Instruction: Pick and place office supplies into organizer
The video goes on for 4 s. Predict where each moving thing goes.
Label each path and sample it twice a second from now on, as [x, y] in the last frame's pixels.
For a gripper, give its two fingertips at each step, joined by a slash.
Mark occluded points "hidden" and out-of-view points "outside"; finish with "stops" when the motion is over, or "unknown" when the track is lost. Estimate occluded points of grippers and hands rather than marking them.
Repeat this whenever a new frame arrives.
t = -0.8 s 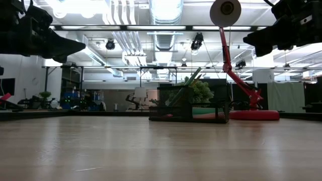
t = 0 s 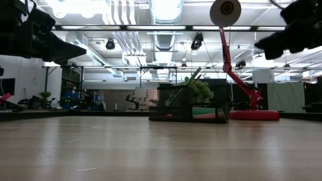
robot's right gripper: [259, 47]/[255, 50] [265, 28]/[261, 31] [264, 19]/[260, 22] stops

